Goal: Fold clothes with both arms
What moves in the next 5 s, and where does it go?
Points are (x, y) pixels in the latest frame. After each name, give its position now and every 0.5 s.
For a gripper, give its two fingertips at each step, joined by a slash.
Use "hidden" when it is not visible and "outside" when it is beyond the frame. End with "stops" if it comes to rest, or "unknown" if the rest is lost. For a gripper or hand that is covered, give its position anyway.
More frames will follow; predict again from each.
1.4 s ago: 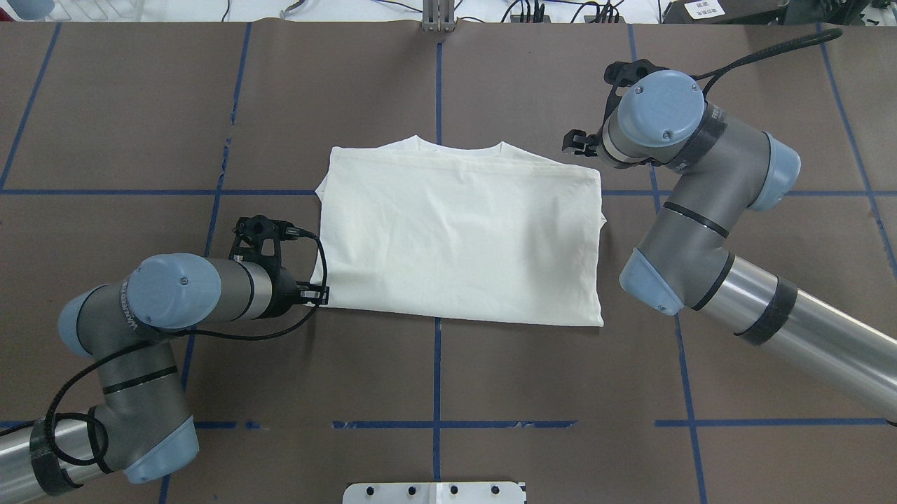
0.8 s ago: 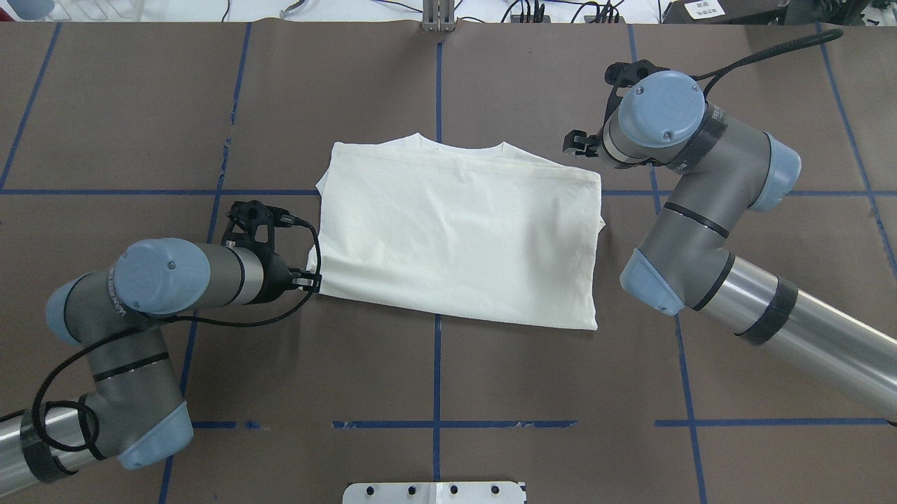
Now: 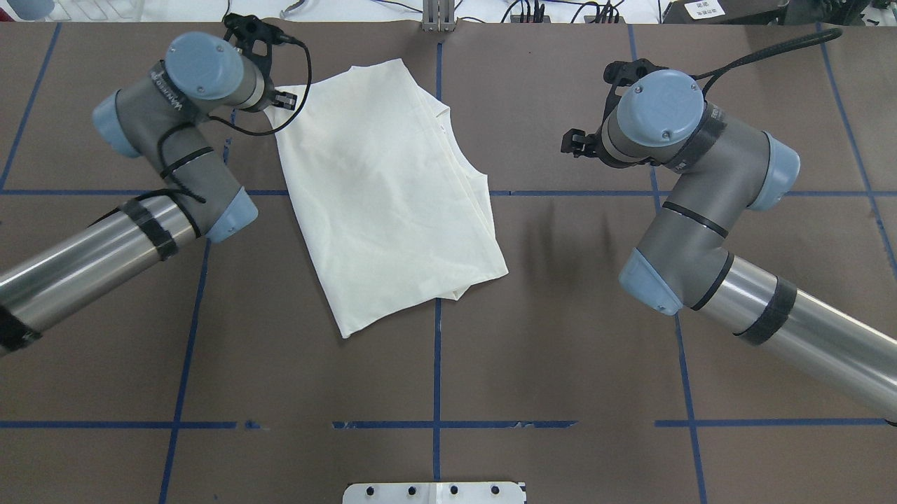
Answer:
white folded shirt: (388, 196) (380, 188) (372, 180) (365, 172) (364, 172) (364, 172) (364, 172) (364, 172) (365, 173) (383, 185) (412, 216)
robot's left gripper: (270, 103)/(271, 104) (265, 58)/(273, 61) (238, 43)/(277, 60) (232, 39)/(270, 65) (219, 47)/(260, 76) (219, 50)/(259, 79) (220, 51)/(260, 80) (220, 53)/(260, 82) (219, 54)/(259, 83) (223, 56)/(263, 84) (229, 62)/(270, 88)
robot's right gripper: (578, 152)/(630, 159) (570, 149)/(622, 157) (554, 146)/(605, 154) (522, 139)/(573, 149) (461, 151)/(507, 168) (447, 188)/(481, 204) (449, 207)/(473, 217) (450, 211)/(473, 220) (459, 215)/(465, 217) (468, 220)/(469, 221) (502, 277)/(502, 278)

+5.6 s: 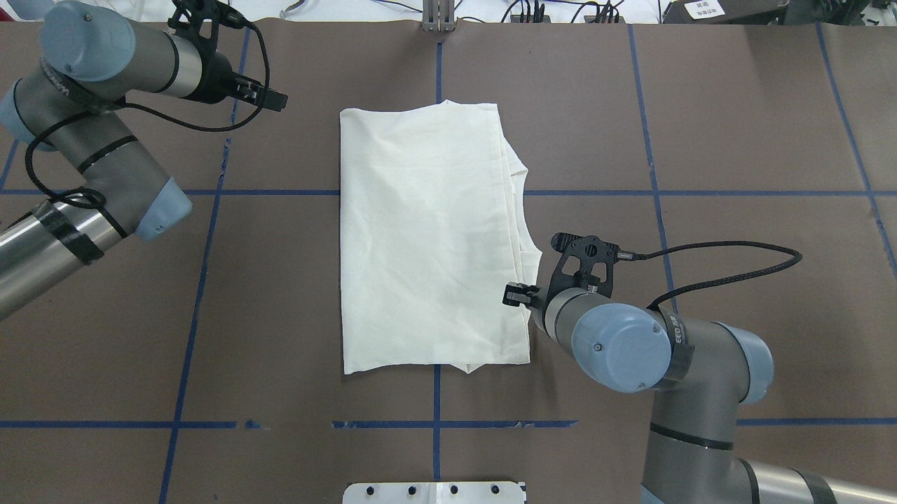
robot's left gripper: (241, 83)/(284, 103) (257, 164)/(301, 172) (289, 278)/(330, 274) (320, 333)/(345, 324) (335, 357)/(360, 349) (343, 364)/(360, 358) (343, 366)/(360, 360) (348, 369)/(356, 366) (353, 371)/(355, 370) (366, 367)/(368, 367) (372, 364)/(373, 364)
robot's right gripper: (522, 288)/(549, 294) (542, 243)/(594, 252) (570, 230)/(619, 241) (575, 226)/(624, 237) (576, 226)/(625, 238) (578, 227)/(628, 239) (580, 227)/(629, 239) (580, 227)/(629, 239) (577, 226)/(626, 242) (527, 246)/(572, 271) (519, 292)/(549, 310)

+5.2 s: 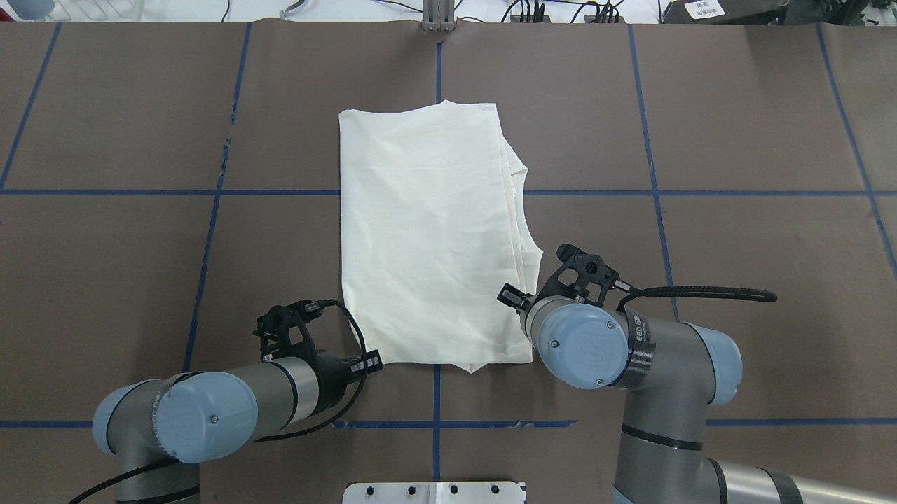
white folded shirt: (435, 237) (435, 237) (435, 237) (435, 237) (435, 237) (435, 237) (435, 237) (438, 248) (448, 276) (457, 304) (461, 302)
robot's left gripper: (373, 361)/(374, 361) (374, 359)/(375, 359) (373, 359)/(374, 358) (373, 359)/(374, 359) (373, 360)/(374, 359) (373, 360)/(374, 359) (373, 360)/(374, 359) (373, 359)/(374, 358) (356, 369)/(358, 368) (334, 384)/(336, 384) (369, 275)/(371, 274)
robot's right gripper: (518, 299)/(549, 318) (517, 310)/(544, 326) (517, 313)/(542, 327) (517, 312)/(542, 326) (517, 311)/(540, 324) (517, 312)/(538, 323) (518, 312)/(534, 320) (522, 313)/(523, 314) (527, 348)/(529, 349) (557, 389)/(559, 390) (559, 313)/(561, 314)

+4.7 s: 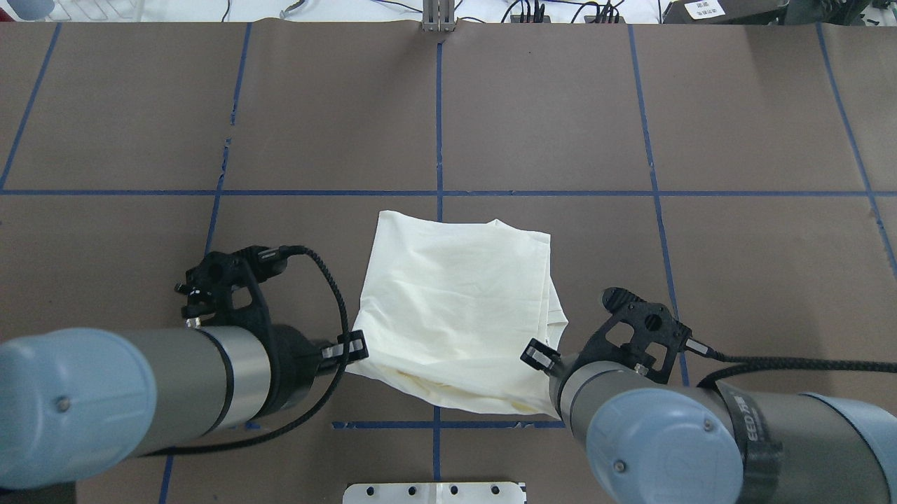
white folded shirt: (460, 314) (461, 296) (467, 277) (464, 273) stops
robot's left gripper: (349, 355)/(351, 355) (378, 242)/(380, 241) (393, 200)/(395, 200) (390, 203)/(392, 202) (369, 202)/(408, 200) (340, 207)/(391, 214) (337, 209)/(388, 215) (336, 210)/(387, 216) (338, 212)/(389, 219) (354, 243)/(397, 253) (368, 273)/(408, 285)
robot's right gripper: (560, 367)/(561, 368) (559, 293)/(560, 293) (551, 242)/(553, 243) (538, 230)/(540, 231) (530, 206)/(558, 217) (492, 218)/(544, 234) (477, 253)/(527, 261) (504, 209)/(552, 215) (514, 145)/(562, 155) (528, 123)/(577, 136) (535, 124)/(584, 137)

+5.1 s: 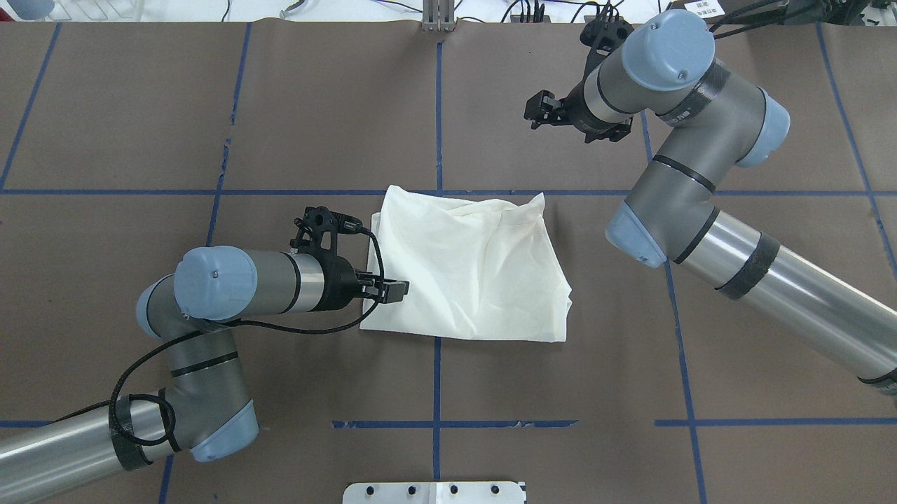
robot's left gripper: (373, 276)/(409, 287) (383, 292)/(384, 293) (373, 290)/(385, 294) (359, 281)/(400, 285) (377, 296)/(419, 291) (370, 302)/(411, 297) (368, 305)/(409, 300) (361, 273)/(406, 269) (282, 195)/(336, 202) (145, 100)/(206, 127) outside/(0, 101)
robot's right gripper: (536, 125)/(585, 137) (537, 125)/(586, 137) (541, 126)/(590, 139) (542, 127)/(591, 139) (543, 128)/(592, 140) (546, 129)/(594, 141) (547, 131)/(596, 143) (545, 132)/(594, 144) (587, 125)/(643, 130) (735, 116)/(793, 107) outside

